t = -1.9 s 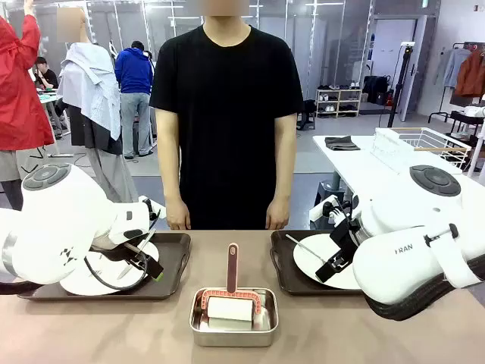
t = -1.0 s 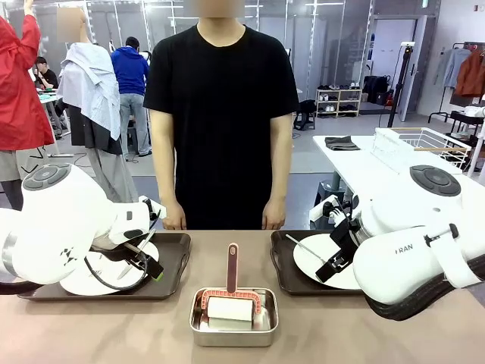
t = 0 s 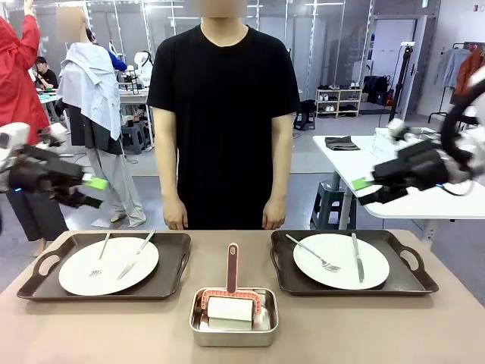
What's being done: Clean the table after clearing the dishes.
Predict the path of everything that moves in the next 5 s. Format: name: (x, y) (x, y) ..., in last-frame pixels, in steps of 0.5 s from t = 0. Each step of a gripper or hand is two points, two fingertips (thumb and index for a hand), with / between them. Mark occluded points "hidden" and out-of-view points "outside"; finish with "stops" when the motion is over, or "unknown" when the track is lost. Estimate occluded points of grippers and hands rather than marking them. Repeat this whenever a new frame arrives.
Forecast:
dark brown tray: (350, 262) (350, 262) (350, 262) (350, 262) (350, 262) (350, 262) (350, 262) (348, 257) (341, 227) (344, 185) (342, 166)
white plate: (341, 261) (341, 261) (341, 261) (341, 261) (341, 261) (341, 261) (341, 261) (340, 255) (336, 223) (343, 183) (339, 165)
silver fork: (314, 254) (314, 254) (314, 254) (314, 254) (314, 254) (314, 254) (314, 254) (313, 249) (313, 223) (336, 187) (337, 169)
silver knife: (358, 258) (358, 258) (358, 258) (358, 258) (358, 258) (358, 258) (358, 258) (355, 252) (346, 218) (342, 178) (336, 161)
hand on the left: (186, 226)/(181, 231) (188, 224)/(183, 229) (189, 223)/(186, 229) (192, 224)/(188, 229) (225, 215)/(227, 221) (269, 234)/(266, 245) (276, 245)/(269, 251) (275, 243)/(269, 249) (281, 224)/(278, 232) (327, 195)/(321, 204) (340, 175)/(335, 182)
hand on the right: (264, 225)/(269, 230) (265, 223)/(270, 229) (265, 222)/(270, 227) (268, 221)/(272, 225) (236, 73)/(232, 85) (279, 14)/(274, 16) (339, 86)/(346, 83) (387, 238)/(397, 235) (358, 203)/(365, 199) (328, 167)/(332, 163) (318, 154)/(321, 150)
robot's left gripper: (108, 189)/(105, 204) (5, 205)/(12, 229) outside outside stops
robot's right gripper: (355, 202)/(349, 188) (476, 234)/(476, 208) outside outside outside outside outside outside outside outside outside

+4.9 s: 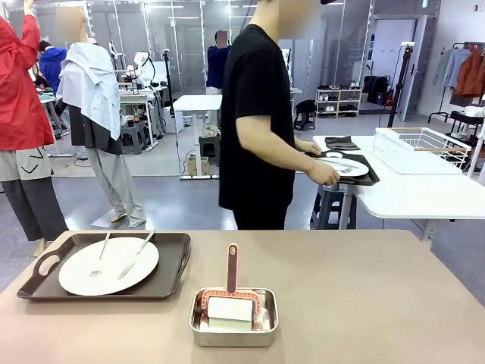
dark brown tray: (341, 167) (344, 164) hidden hidden hidden (362, 160) stops
white plate: (339, 166) (342, 162) hidden hidden hidden (358, 159) stops
silver fork: (336, 170) (341, 165) hidden hidden hidden (356, 162) (356, 162) hidden hidden hidden hidden
silver knife: (336, 162) (339, 158) hidden hidden hidden (357, 156) (357, 156) hidden hidden hidden hidden
hand on the left: (339, 177)/(333, 184) (346, 168)/(342, 175) (346, 162)/(343, 169) (347, 157)/(343, 164) (324, 196)/(318, 202) (355, 162)/(350, 171) (365, 159)/(361, 165) outside outside outside outside
robot's right gripper: outside (424, 216)/(414, 202) (332, 234)/(321, 244) (314, 234)/(303, 247) (315, 231)/(304, 244) (278, 223)/(275, 240) (239, 235)/(238, 252) (231, 253)/(230, 270) (232, 266)/(229, 282) (231, 273)/(230, 281) (233, 277)/(233, 277)

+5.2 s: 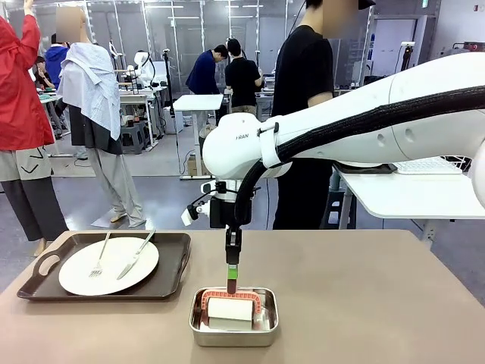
pink lint roller: (231, 293) (236, 273) (271, 259) (293, 253) (294, 251) (295, 251) (297, 264) (310, 271) (341, 270) (371, 268) (390, 267)
silver knife: hidden (357, 156) hidden hidden hidden hidden hidden (359, 124) (359, 120) (359, 116) (363, 114)
dark grey cloth: hidden hidden hidden hidden hidden hidden hidden (357, 128) (358, 123) (359, 118) (357, 116)
hand on the left: outside outside outside outside outside outside outside (362, 124)/(362, 130) (360, 119)/(360, 126) (358, 115)/(358, 122) (361, 113)/(361, 119)
robot's right gripper: (233, 275)/(232, 279) (239, 254)/(237, 258) (279, 222)/(273, 223) (302, 243)/(296, 243) (308, 239)/(301, 238) (312, 238)/(306, 234) (310, 260)/(305, 255) (314, 265)/(309, 260) (349, 263)/(343, 258) (388, 260)/(381, 256) (404, 257)/(396, 254)

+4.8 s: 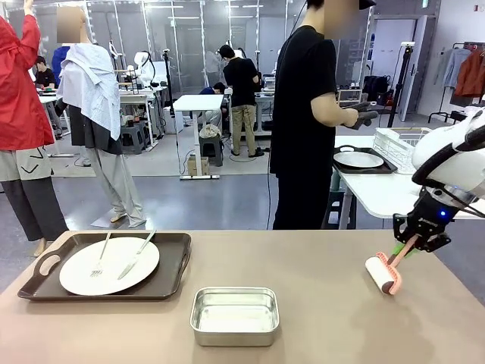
pink lint roller: (390, 268) (390, 266) (391, 265) (391, 264) (423, 265) (430, 241) (434, 227) (435, 228) (434, 227) (407, 212) (313, 204)
white plate: (358, 159) (358, 159) (358, 159) (358, 159) (358, 159) (358, 159) (357, 151) (355, 136) (359, 130) (361, 123) hidden
silver knife: (359, 114) (369, 114) (379, 115) (389, 115) (386, 134) hidden hidden hidden hidden hidden hidden
dark grey cloth: (360, 115) (353, 118) (346, 121) (339, 124) (340, 124) (348, 125) (358, 128) (367, 131) (363, 120) (361, 129) hidden
hand on the left: (357, 113)/(356, 120) (368, 112)/(367, 119) (378, 111)/(378, 118) (389, 110)/(390, 117) (390, 124)/(388, 131) (378, 146)/(375, 153) (367, 149)/(362, 156) (359, 129)/(354, 135) (361, 123)/(356, 130) (365, 116)/(360, 123) outside
hand on the right: (356, 108)/(364, 114) outside outside outside outside outside (353, 124)/(358, 129) (359, 126)/(367, 130) (352, 112)/(361, 116) outside outside
robot's right gripper: (403, 258)/(396, 254) (404, 257)/(396, 254) (404, 257)/(396, 254) (405, 251)/(397, 247) (434, 250)/(425, 248) (442, 223)/(433, 222) (444, 210)/(435, 209) (447, 211)/(438, 211) (447, 211)/(438, 210) (420, 192)/(412, 193) (315, 185)/(310, 189)

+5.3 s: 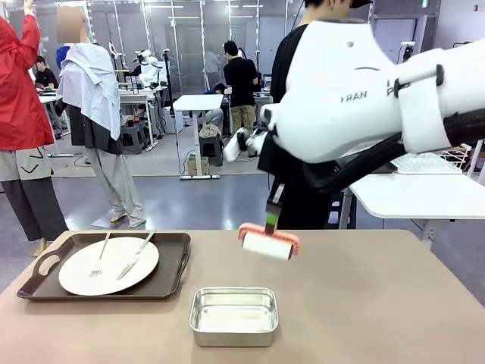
pink lint roller: (270, 230) (261, 240) (252, 247) (236, 267) (235, 283) (239, 287) stops
hand on the left: outside outside outside outside (331, 193)/(322, 200) (330, 182)/(322, 189) (322, 184)/(314, 190) outside (202, 197)/(194, 203) (188, 200)/(185, 207) (161, 210)/(158, 218)
hand on the right: outside outside outside outside outside outside outside (319, 172)/(318, 178) (295, 190)/(293, 196) (279, 201)/(277, 207) (264, 213)/(263, 219)
robot's right gripper: (273, 215)/(270, 222) (264, 225)/(262, 231) (260, 228)/(258, 235) (231, 254)/(230, 261) (233, 271)/(233, 277) (238, 272)/(237, 278) (238, 275)/(237, 280) (239, 273)/(238, 281) (240, 258)/(237, 276) (240, 247)/(237, 268) (241, 246)/(238, 267)

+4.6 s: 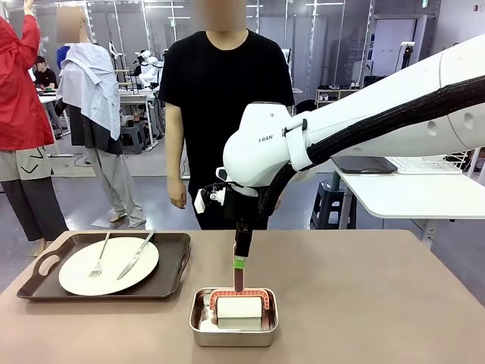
dark brown tray: (108, 266) (108, 266) (108, 266) (108, 266) (108, 266) (108, 266) (108, 266) (109, 266) (112, 265) (161, 246) (276, 199)
white plate: (109, 266) (109, 266) (109, 266) (109, 266) (109, 266) (109, 266) (109, 266) (110, 266) (113, 265) (161, 245) (277, 197)
silver fork: (101, 256) (101, 256) (101, 256) (101, 256) (101, 256) (101, 256) (101, 256) (101, 256) (104, 255) (151, 239) (262, 200)
silver knife: (136, 256) (136, 256) (136, 256) (136, 256) (136, 256) (136, 256) (136, 256) (136, 255) (139, 254) (178, 237) (271, 196)
hand on the left: (185, 201)/(183, 209) (155, 212)/(152, 220) (117, 216)/(110, 224) (126, 221)/(120, 227) (149, 225)/(144, 231) (147, 225)/(142, 231) (128, 223)/(123, 230) (108, 224)/(103, 231) (89, 235)/(78, 239) (119, 231)/(105, 235) (221, 204)/(211, 211)
hand on the right: (276, 203)/(274, 209) (261, 216)/(260, 222) (224, 217)/(227, 224) (232, 221)/(237, 228) (246, 226)/(250, 231) (240, 226)/(245, 231) (238, 226)/(243, 231) (231, 227)/(237, 232) (205, 234)/(212, 239) (216, 221)/(224, 224) (282, 178)/(291, 177)
robot's right gripper: (241, 246)/(238, 267) (241, 246)/(238, 267) (241, 246)/(238, 267) (240, 245)/(237, 265) (269, 196)/(265, 189) (369, 217)/(374, 191) outside outside stops

